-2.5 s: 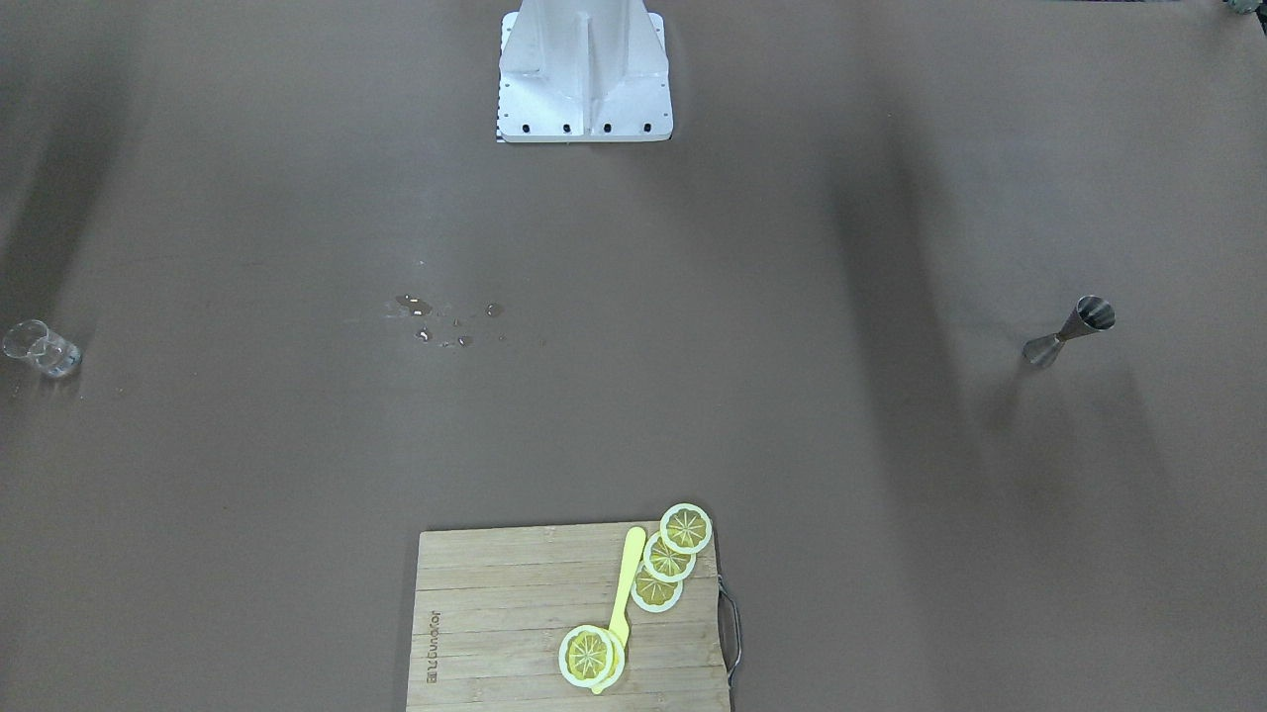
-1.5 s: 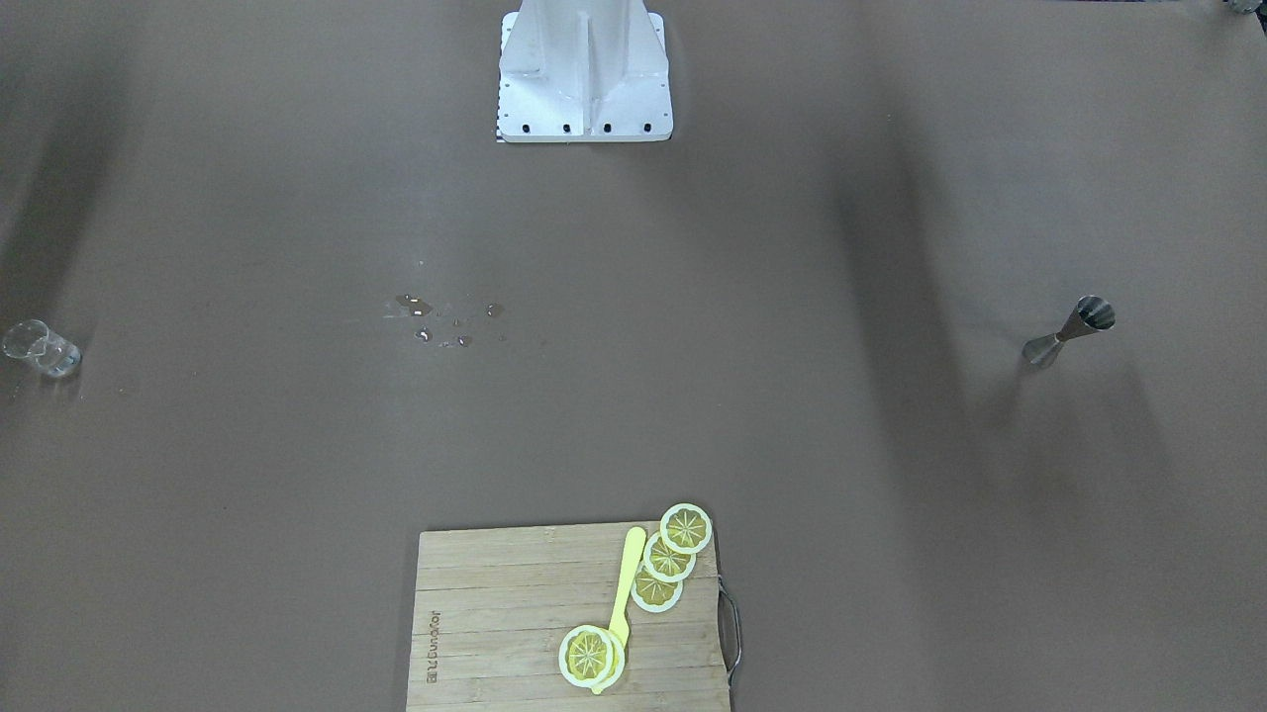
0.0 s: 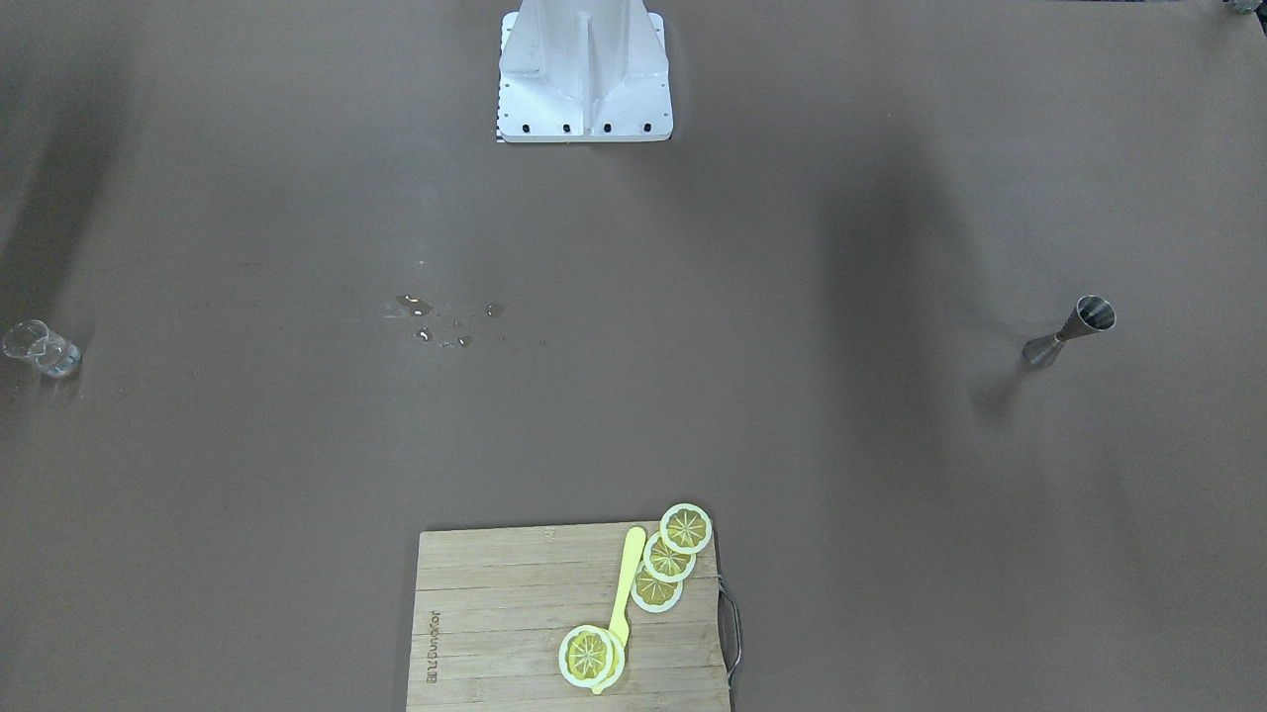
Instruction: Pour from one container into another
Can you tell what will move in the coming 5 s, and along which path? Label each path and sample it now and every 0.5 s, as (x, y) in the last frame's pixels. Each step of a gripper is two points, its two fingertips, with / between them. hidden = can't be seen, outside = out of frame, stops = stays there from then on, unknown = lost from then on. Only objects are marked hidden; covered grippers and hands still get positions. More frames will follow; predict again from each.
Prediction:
robot's left gripper: outside outside outside outside outside/(1198, 278) (1135, 283)/(1053, 281) (1117, 262)/(1036, 264) (1145, 243)/(1064, 245) (1138, 253)/(1061, 256) (1120, 256)/(1052, 258) (1122, 269)/(1058, 274)

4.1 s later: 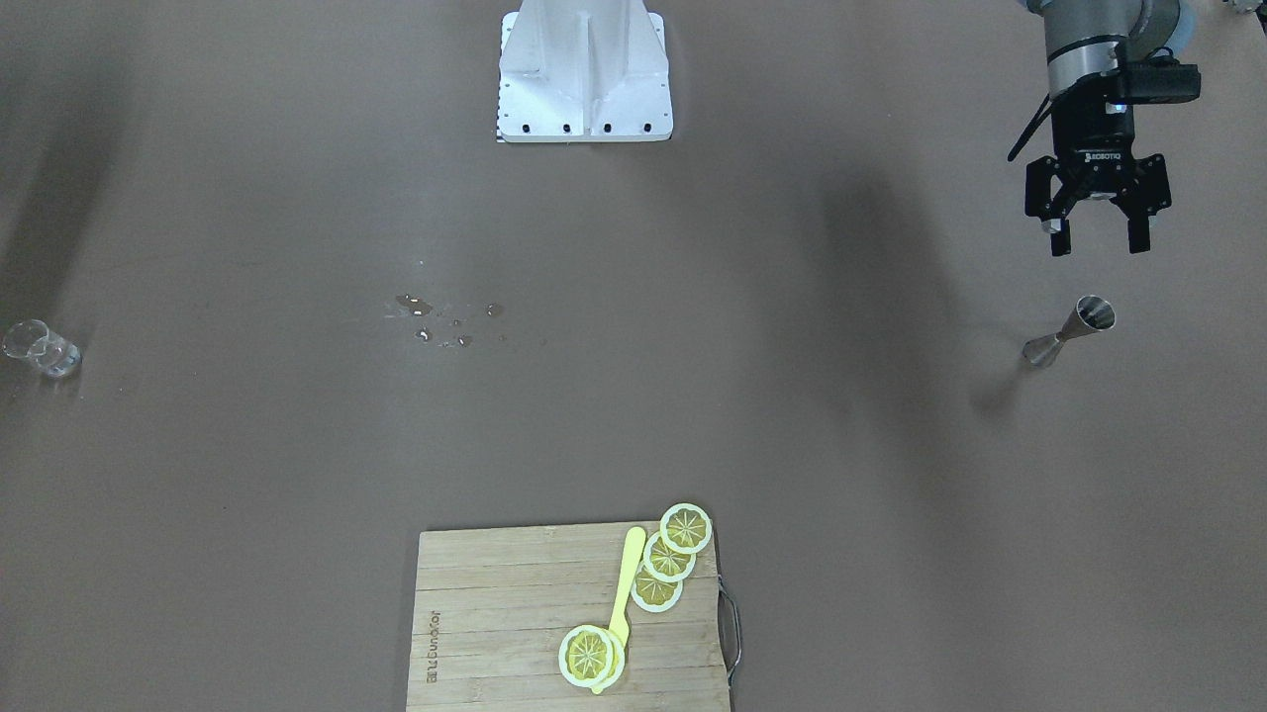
robot's left gripper: (1138, 254)/(1063, 257) (1118, 259)/(1051, 262) (1125, 273)/(1061, 279) (1125, 290)/(1063, 299) (1110, 311)/(1050, 322) (1110, 332)/(1050, 344) (1103, 341)/(1044, 354) (1101, 348)/(1051, 360) (1086, 359)/(1065, 364) (1077, 361)/(1065, 364) (1066, 357)/(1054, 359)

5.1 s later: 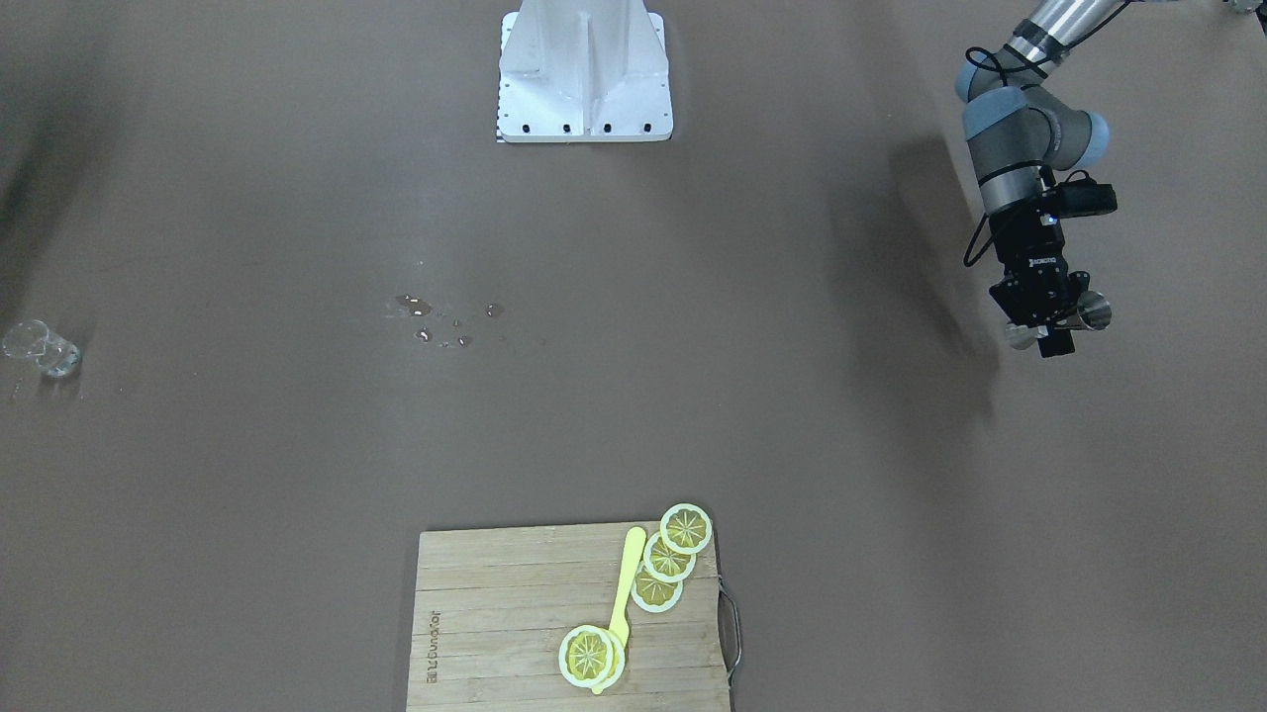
steel jigger: (1061, 320) (1036, 307) (1008, 294) (936, 278) (864, 263) (791, 252) (704, 293) (617, 335) (540, 358) (485, 338) (444, 322)
robot's left gripper: (1064, 355)/(1052, 357) (1049, 343)/(1037, 344) (1011, 331)/(998, 331) (944, 315)/(930, 314) (864, 295)/(849, 291) (773, 300)/(758, 292) (678, 351)/(666, 340) (608, 392)/(601, 379) (543, 400)/(540, 387) (490, 379)/(489, 365) (446, 357)/(446, 344)
robot's right gripper: outside outside outside outside outside (21, 302)/outside (46, 319)/outside (62, 336)/(2, 388) (73, 337)/(14, 389) (80, 337)/(22, 389) (84, 339)/(26, 389)

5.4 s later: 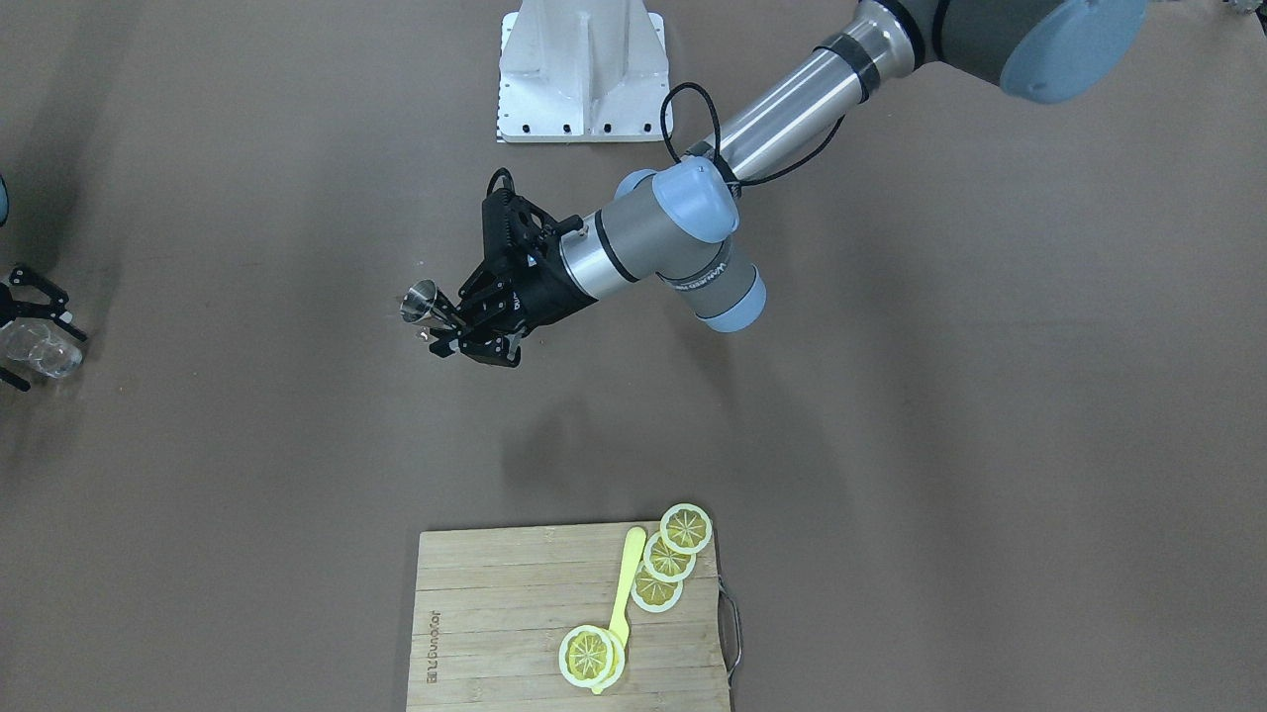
steel jigger: (432, 314) (448, 305) (439, 294) (434, 287) (434, 285) (434, 283) stops
small clear glass cup: (42, 350) (42, 352) (45, 349) (84, 350) (153, 352) (221, 337) (284, 287) (315, 255) (340, 241) (357, 233) (367, 231)
robot's left gripper: (431, 350)/(431, 336) (440, 341)/(439, 327) (426, 328)/(424, 314) (424, 321)/(423, 307) (423, 319)/(422, 305) (424, 316)/(423, 302) (424, 316)/(424, 302) (427, 319)/(426, 305) (426, 318)/(425, 305) (420, 313)/(420, 299) (419, 311)/(418, 297)
robot's right gripper: (85, 344)/(34, 388) (85, 352)/(45, 386) (84, 355)/(54, 382) (98, 345)/(69, 374) (162, 359)/(137, 392) (266, 341)/(244, 377) (320, 291)/(299, 328) (349, 237)/(328, 275) (371, 235)/(353, 273) (380, 234)/(361, 272) (383, 232)/(364, 270)

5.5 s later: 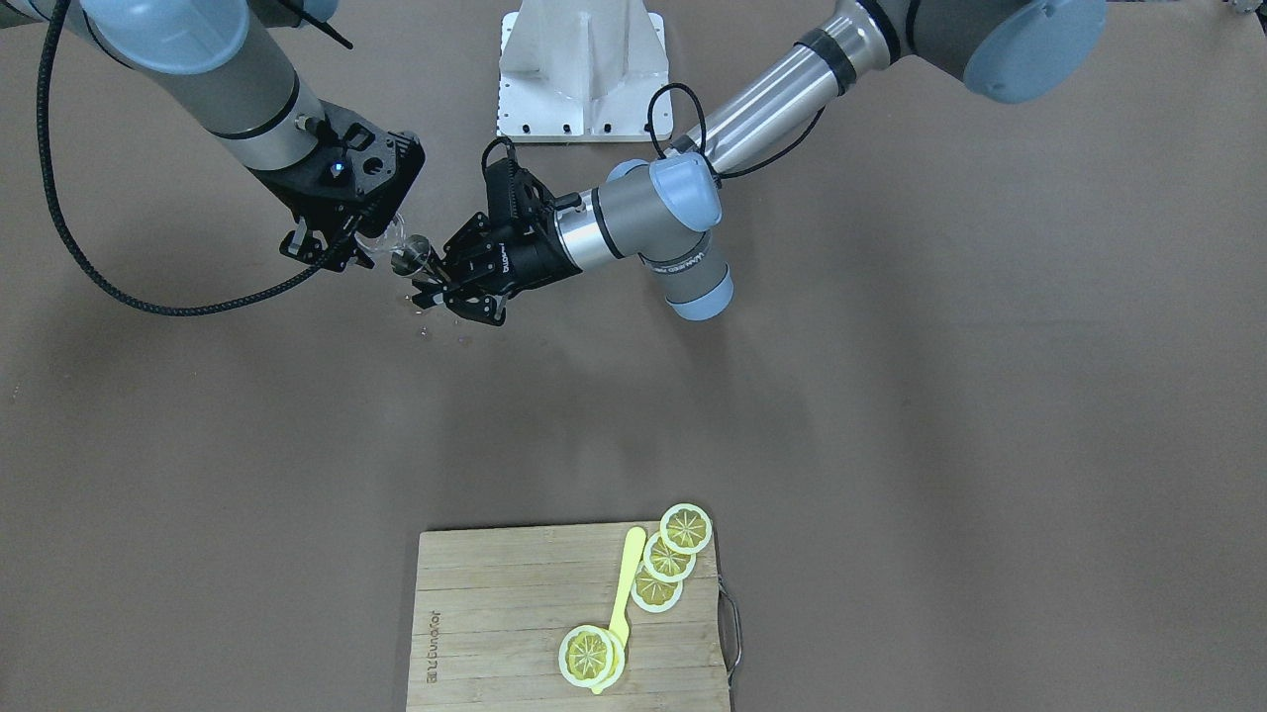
steel jigger: (426, 271) (425, 267) (424, 262) (423, 258) (423, 256) (422, 253) (420, 251) stops
small clear glass cup: (376, 229) (380, 227) (383, 224) (387, 221) (388, 218) (390, 215) (394, 211) (397, 207) (397, 202) (389, 199) (380, 195)
robot's left gripper: (416, 304)/(416, 291) (413, 297)/(413, 283) (411, 291)/(411, 278) (410, 288)/(410, 275) (407, 285)/(408, 272) (407, 284)/(408, 270) (406, 281)/(406, 268) stops
robot's right gripper: (388, 227)/(368, 263) (390, 224)/(370, 261) (388, 217)/(367, 252) (382, 211)/(361, 246) (379, 205)/(357, 241) (380, 204)/(358, 240) (377, 202)/(356, 238) (378, 200)/(357, 236) (376, 198)/(356, 234) (371, 192)/(351, 229) (364, 183)/(345, 220)

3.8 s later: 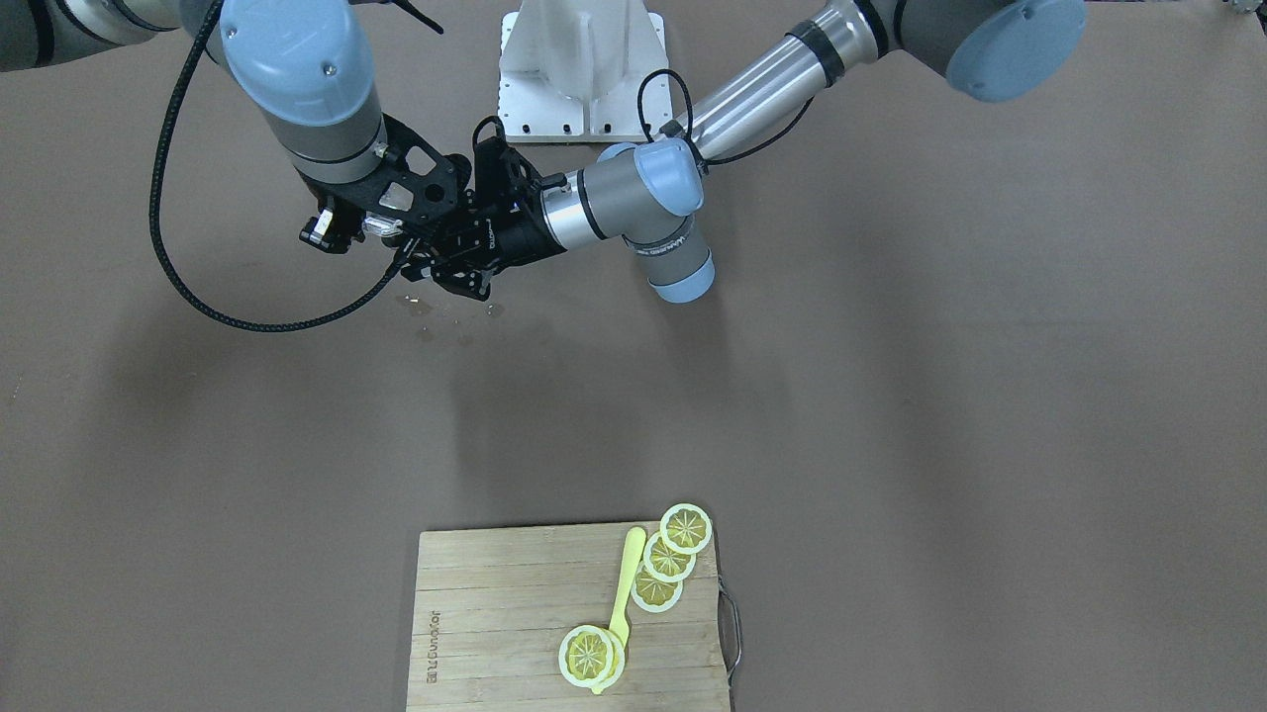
steel jigger: (418, 247) (417, 246) (416, 245) (416, 243) (413, 239) (412, 235) (440, 232) (496, 229) (551, 227) (618, 234) (698, 252)
small clear glass cup: (400, 204) (391, 200) (383, 196) (374, 192) (336, 186) (264, 200) (194, 231) (146, 266) (98, 301) (69, 320) (62, 324)
robot's left gripper: (404, 276)/(404, 263) (404, 275)/(404, 261) (403, 274)/(404, 261) (403, 274)/(403, 261) (401, 272)/(401, 258) (399, 269)/(399, 256) (412, 269)/(412, 255) (470, 274)/(468, 260) (539, 267)/(536, 254) (618, 254)/(612, 241) (711, 264)/(701, 253)
robot's right gripper: (377, 199)/(356, 235) (373, 193)/(353, 229) (367, 188)/(347, 225) (359, 176)/(340, 213) (346, 179)/(328, 217) (285, 201)/(265, 237) (211, 234)/(188, 270) (158, 292)/(135, 327) (125, 314)/(103, 347) (101, 322)/(78, 353) (88, 324)/(64, 354)

